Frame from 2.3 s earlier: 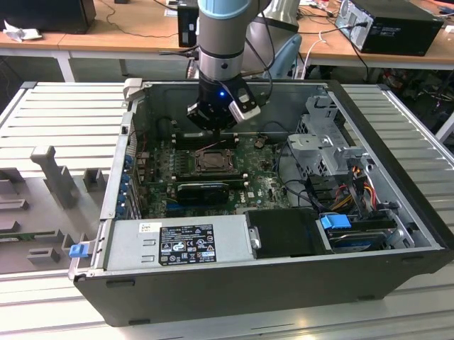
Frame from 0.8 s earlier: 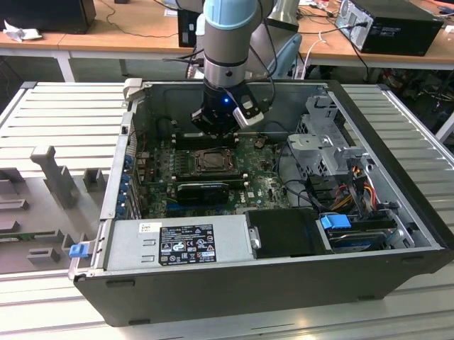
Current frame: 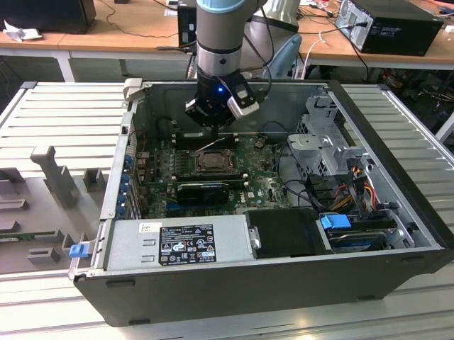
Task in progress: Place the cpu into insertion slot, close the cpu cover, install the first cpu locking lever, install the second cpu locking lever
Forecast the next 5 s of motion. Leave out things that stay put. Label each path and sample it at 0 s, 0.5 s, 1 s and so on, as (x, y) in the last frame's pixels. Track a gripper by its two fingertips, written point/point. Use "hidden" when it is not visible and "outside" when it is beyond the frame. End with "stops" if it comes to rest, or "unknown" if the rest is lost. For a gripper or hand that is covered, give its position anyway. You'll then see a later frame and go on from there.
gripper: (214, 138)/(214, 138) (216, 140)/(215, 140) (217, 143)/(217, 143) (218, 145)/(218, 145) (219, 146)/(218, 146) (219, 147)/(218, 147) (219, 147)/(219, 147) (219, 149)/(219, 149) (219, 150)/(219, 150) (219, 150)/(219, 150) (219, 147)/(219, 147)

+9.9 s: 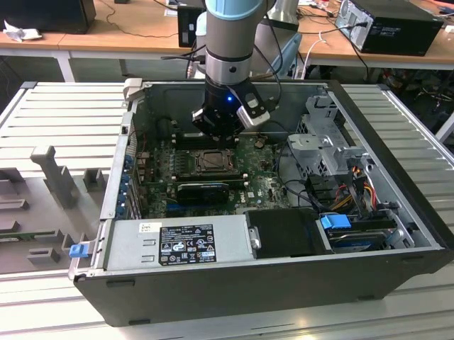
gripper: (221, 149)/(221, 149) (221, 150)/(221, 150) (221, 151)/(221, 151) (222, 152)/(221, 152) (222, 152)/(221, 152) (222, 152)/(222, 152) (222, 152)/(222, 152) (222, 152)/(222, 152) (222, 155)/(222, 155) (223, 159)/(223, 159) (222, 161)/(222, 162)

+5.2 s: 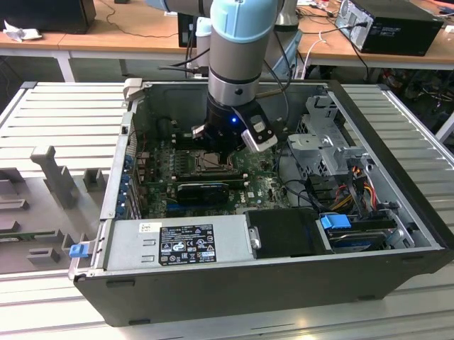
gripper: (222, 163)/(222, 163) (220, 166)/(220, 166) (215, 167)/(215, 167) (210, 170)/(210, 170) (205, 171)/(205, 171) (201, 171)/(201, 171) (199, 171)/(199, 171) (197, 171)/(196, 171) stops

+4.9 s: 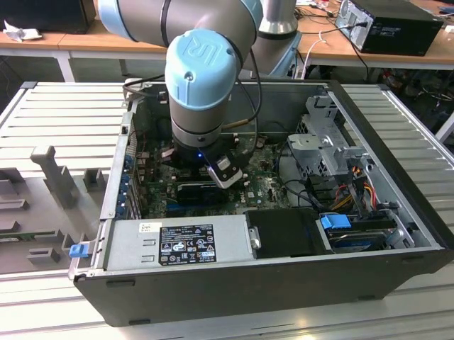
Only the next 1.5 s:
gripper: (195, 173)/(195, 173) (194, 171)/(194, 171) (194, 166)/(194, 166) (194, 161)/(194, 161)

